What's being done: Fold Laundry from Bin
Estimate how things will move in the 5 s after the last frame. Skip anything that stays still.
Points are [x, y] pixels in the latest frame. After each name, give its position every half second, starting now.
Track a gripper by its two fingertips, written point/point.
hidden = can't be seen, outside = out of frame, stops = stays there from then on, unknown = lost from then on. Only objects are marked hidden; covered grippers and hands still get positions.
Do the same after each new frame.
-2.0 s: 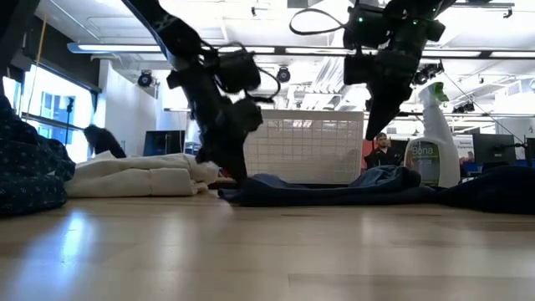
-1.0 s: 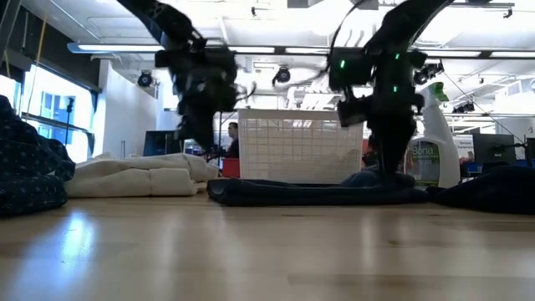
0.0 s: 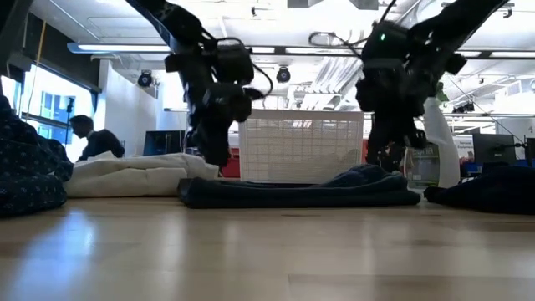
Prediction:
slate blue garment: [303, 190] [313, 191] [322, 193] [313, 192] [294, 191] [294, 191] [313, 180] [363, 149] [337, 156] [327, 152] [316, 149]
robot's left gripper: [223, 166]/[224, 165] [240, 202]/[240, 202] [261, 162]/[261, 162] [238, 200]/[238, 200] [240, 147]/[241, 147] [232, 140]/[232, 139] [221, 148]/[221, 148] [248, 139]/[248, 138] [251, 127]/[251, 126] [290, 61]/[283, 44] [304, 100]/[297, 95]
robot's right gripper: [370, 150]/[370, 150] [391, 194]/[391, 194] [399, 140]/[400, 141] [399, 183]/[407, 192] [393, 96]/[385, 107] [397, 190]/[360, 179] [384, 206]/[382, 206] [375, 92]/[375, 92] [345, 119]/[345, 120] [324, 106]/[323, 107] [317, 102]/[317, 103]

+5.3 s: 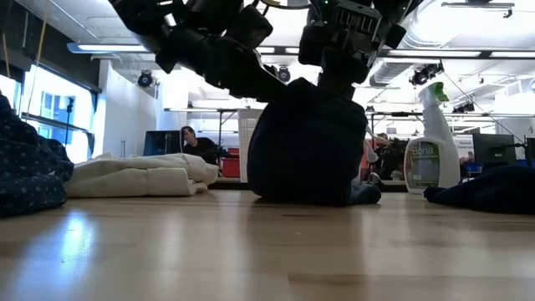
slate blue garment: [310, 147] [309, 149] [304, 151] [306, 179] [314, 170] [314, 169] [322, 164] [336, 168] [338, 181] [335, 181] [333, 182]
robot's left gripper: [304, 101]/[296, 97] [299, 111]/[298, 108] [294, 110]/[295, 110] [277, 151]/[277, 151] [296, 140]/[296, 139] [298, 136]/[298, 136] [295, 116]/[295, 115] [290, 147]/[290, 147] [278, 162]/[285, 155] [260, 111]/[264, 104] [241, 95]/[243, 88]
robot's right gripper: [317, 102]/[317, 104] [325, 88]/[321, 107] [376, 96]/[378, 111] [365, 95]/[371, 111] [353, 129]/[363, 141] [333, 162]/[335, 176] [329, 119]/[329, 121] [345, 147]/[346, 148] [344, 176]/[345, 176] [335, 130]/[341, 135] [343, 178]/[335, 175]

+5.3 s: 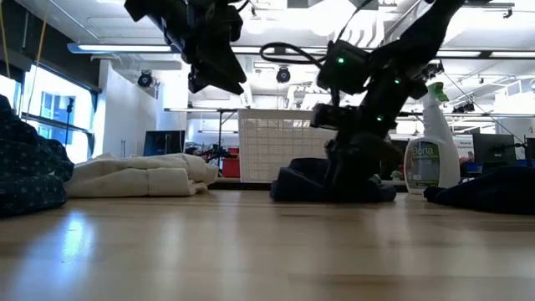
slate blue garment: [332, 182] [321, 154] [292, 53] hidden hidden hidden hidden hidden hidden hidden hidden
navy Puma boxer briefs: [495, 191] [495, 191] [495, 191] [495, 191] [495, 191] [495, 191] [495, 191] [495, 191] [479, 188] [370, 142] [320, 130]
robot's left gripper: [241, 91]/[244, 82] [221, 15]/[222, 3] outside [193, 20]/[199, 15] [200, 37]/[206, 32] [206, 37]/[209, 32] [201, 46]/[202, 41] [204, 52]/[205, 45] [245, 70]/[247, 64] [255, 58]/[255, 53] [270, 72]/[272, 58]
robot's right gripper: [333, 207]/[328, 204] [318, 136]/[318, 137] [303, 28]/[304, 28] [305, 74]/[305, 74] [301, 130]/[304, 127] [312, 60]/[319, 71] [374, 45]/[382, 60] [440, 171]/[460, 174] [457, 182]/[458, 182] [359, 32]/[359, 32] [337, 22]/[337, 23]

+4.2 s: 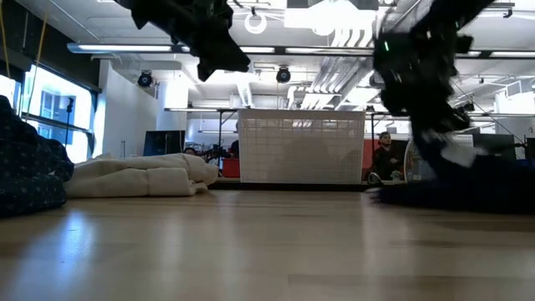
navy Puma boxer briefs: [468, 186] [304, 114] [331, 140] [358, 167] [385, 193] [385, 193] [385, 192] [343, 170] [301, 148] [272, 128] [271, 120]
robot's left gripper: [248, 69]/[249, 64] [256, 64]/[257, 56] [285, 53]/[286, 37] [258, 6]/outside [242, 56]/[238, 44] [250, 147]/[257, 134] [272, 198]/[280, 196] [266, 111]/[266, 111] [257, 9]/[257, 9] outside outside
robot's right gripper: [417, 142]/[418, 142] [351, 11]/[351, 11] [324, 3]/[324, 3] outside [473, 122]/[476, 128] [507, 168]/[515, 174] [517, 146]/[526, 155] [494, 179]/[496, 179] [446, 24]/[446, 25] [390, 31]/[390, 68] outside

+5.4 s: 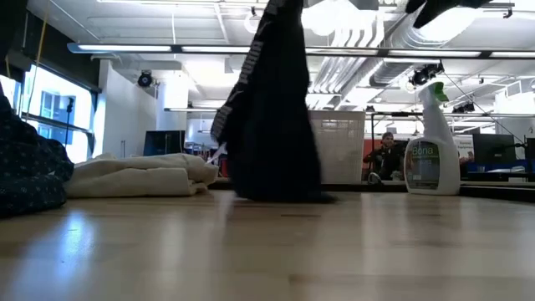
navy Puma boxer briefs: [270, 113] [389, 38] [405, 197] [405, 197] [405, 197] [376, 138] [380, 125] [400, 124] [404, 124] [383, 102] [334, 46]
robot's left gripper: outside outside [277, 102]/[287, 97] [225, 34]/[231, 26] outside [219, 13]/[221, 3] [250, 101]/[246, 86] [301, 158]/[309, 165] [304, 201]/[321, 207] [260, 118]/[260, 118] outside
robot's right gripper: [409, 14]/[416, 27] outside outside/[435, 0] [329, 108]/[325, 117] [294, 204]/[295, 201] [345, 33]/[345, 33] outside outside outside outside outside

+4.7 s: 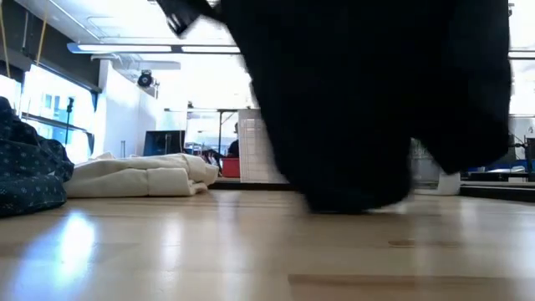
navy Puma boxer briefs: [368, 88] [334, 56] [334, 79] [330, 178] [330, 205] [328, 207] [320, 204] [309, 201] [311, 201] [314, 195] [318, 196]
robot's left gripper: [213, 16]/[213, 16] [185, 18]/[185, 18] outside [221, 136]/[221, 136] [220, 158]/[223, 157] [221, 135]/[227, 131] [219, 187]/[221, 187] [219, 137]/[219, 137] [206, 202]/[206, 202] [214, 156]/[214, 156] [221, 118]/[221, 118]
robot's right gripper: outside outside outside [428, 121]/[428, 121] [401, 147]/[413, 154] [408, 122]/[416, 138] [412, 177]/[418, 186] [445, 151]/[448, 158] [503, 226]/[503, 226] [527, 149]/[527, 150] [400, 146]/[419, 159]

